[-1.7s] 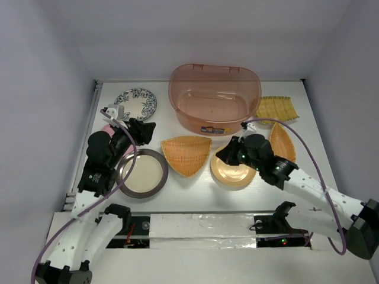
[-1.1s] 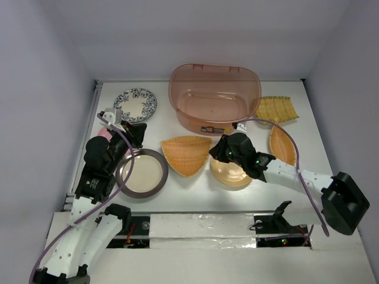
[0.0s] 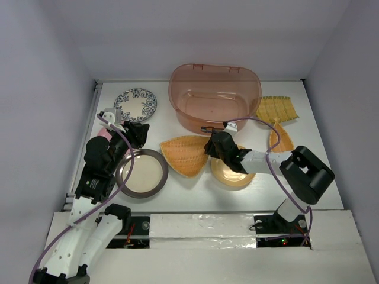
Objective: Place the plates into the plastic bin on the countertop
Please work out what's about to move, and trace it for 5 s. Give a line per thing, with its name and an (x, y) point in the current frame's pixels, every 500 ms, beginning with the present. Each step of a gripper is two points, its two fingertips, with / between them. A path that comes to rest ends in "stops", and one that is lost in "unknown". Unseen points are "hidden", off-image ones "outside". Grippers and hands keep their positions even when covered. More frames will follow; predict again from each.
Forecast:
triangular orange wicker plate: (186, 154) (191, 154) (197, 154) (205, 134) (216, 84) (209, 99) (209, 102) (209, 105) stops
robot's left gripper: (141, 123)/(148, 124) (141, 123)/(148, 124) (141, 123)/(148, 124) (137, 122)/(145, 122) (134, 122)/(142, 122) (134, 122)/(142, 122) (134, 122)/(142, 122) (136, 122)/(137, 122) (132, 123)/(136, 122) stops
robot's right gripper: (206, 145)/(212, 147) (206, 145)/(212, 147) (207, 143)/(207, 143) (222, 133)/(222, 133) (235, 74)/(235, 74) (225, 91)/(226, 91) (222, 94)/(231, 98) (213, 93)/(213, 93) (171, 162)/(178, 161) (162, 168)/(167, 169) (164, 170)/(164, 170)

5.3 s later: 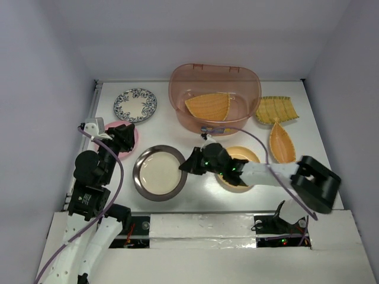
cream plate with dark rim: (160, 173) (207, 73) (210, 93) (212, 102) (216, 105) stops
round yellow plate: (238, 167) (238, 167) (238, 167) (238, 167) (238, 167) (238, 167) (238, 167) (239, 169) (233, 152) (221, 113) (211, 96)
robot's left gripper: (126, 124)/(133, 123) (121, 124)/(129, 123) (122, 124)/(130, 123) (132, 123)/(138, 123) (158, 129)/(160, 129) (188, 144)/(191, 144) (204, 165)/(213, 167) (214, 166)/(219, 167) (213, 155)/(215, 156) (191, 95)/(193, 95) (190, 97)/(192, 97)
robot's right gripper: (179, 166)/(179, 166) (226, 77)/(226, 77) (226, 97)/(226, 97) (223, 94)/(232, 101) (225, 86)/(238, 93) (232, 92)/(232, 92) (247, 88)/(251, 88) (242, 122)/(246, 122) (250, 124)/(253, 124) (268, 128)/(268, 128) (263, 134)/(263, 134)

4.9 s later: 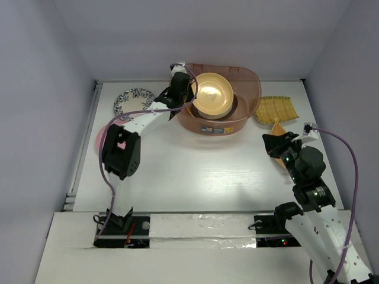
round yellow plate: (212, 94) (208, 100) (206, 104) stops
leaf-shaped orange wicker plate: (282, 147) (282, 147) (282, 147) (282, 147) (282, 147) (283, 147) (282, 148) (276, 154) (265, 140) (230, 88) (213, 87)
robot's left gripper: (191, 93)/(193, 92) (186, 97)/(195, 95) (201, 95)/(204, 95) (255, 137)/(257, 137) (264, 156)/(275, 157) (271, 155)/(282, 156) (272, 156)/(278, 156) (269, 157)/(271, 157) (249, 156)/(251, 156) (221, 92)/(223, 91) (200, 92)/(201, 92)
robot's right gripper: (264, 134)/(264, 134) (260, 136)/(260, 136) (262, 140)/(262, 140) (304, 116)/(304, 116) (282, 133)/(283, 133) (266, 140)/(267, 141) (265, 139)/(266, 139) (265, 139)/(265, 139) (282, 134)/(282, 134) (286, 130)/(286, 130) (276, 130)/(276, 130)

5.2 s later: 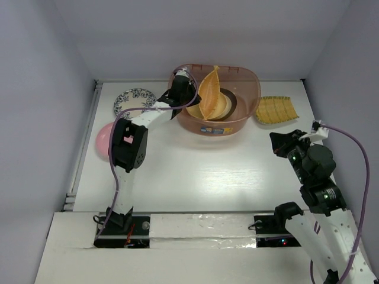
leaf-shaped orange wicker plate: (209, 93) (204, 101) stops
yellow-green bamboo tray: (275, 110) (275, 110) (275, 110) (275, 110) (275, 110) (275, 111) (275, 114) (273, 123) (268, 135) (258, 149) (258, 149)
robot's left gripper: (199, 99)/(201, 98) (195, 102)/(203, 99) (191, 83)/(207, 81) (187, 111)/(201, 113) (175, 116)/(188, 118) (171, 120)/(185, 122) (175, 122)/(187, 124) (184, 125)/(191, 126) (205, 136)/(206, 136) (224, 150)/(231, 152) (227, 158)/(240, 160)
robot's right gripper: (272, 132)/(272, 132) (268, 135)/(268, 135) (268, 133)/(270, 135) (277, 121)/(279, 126) (273, 120)/(274, 123) (285, 110)/(285, 110) (277, 123)/(277, 123) (275, 135)/(275, 135) (262, 147)/(262, 147) (251, 155)/(251, 155) (261, 138)/(270, 139)

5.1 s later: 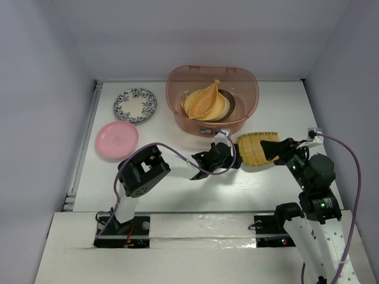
yellow-green bamboo tray: (258, 149) (260, 150) (261, 149) (243, 112) (214, 92) (208, 96) (204, 99) stops
pink plate: (117, 140) (117, 140) (117, 140) (117, 140) (117, 140) (117, 140) (117, 140) (117, 140) (116, 139) (118, 136) (121, 131)
robot's left gripper: (229, 157)/(242, 159) (239, 151)/(246, 151) (240, 153)/(242, 153) (221, 105)/(223, 105) (194, 89)/(196, 88) (183, 94)/(194, 88) (133, 120)/(142, 112) (112, 155)/(117, 145) (113, 161)/(117, 148) (116, 154)/(117, 152) (115, 149)/(115, 148)
robot's right gripper: (261, 140)/(269, 141) (255, 146)/(262, 147) (263, 145)/(269, 145) (292, 141)/(292, 141) (276, 144)/(277, 144) (271, 145)/(272, 145) (263, 148)/(263, 148) (255, 148)/(256, 148) (251, 149)/(253, 149) stops

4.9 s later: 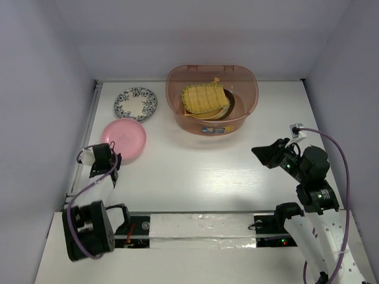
pink plate: (123, 139) (165, 95) (201, 73) (204, 91) stops
blue floral plate: (136, 105) (136, 105) (136, 105) (136, 105) (136, 105) (136, 105) (136, 104) (136, 103) (136, 105) (133, 76) (202, 77)
robot's left gripper: (117, 158)/(117, 157) (147, 109)/(148, 107) (186, 85)/(188, 85) (183, 95)/(191, 92) (143, 88)/(144, 87) (122, 117)/(127, 110) (125, 122)/(129, 114) (128, 117)/(128, 116) (123, 115)/(124, 113) (120, 92)/(121, 90) (186, 85)/(187, 84)

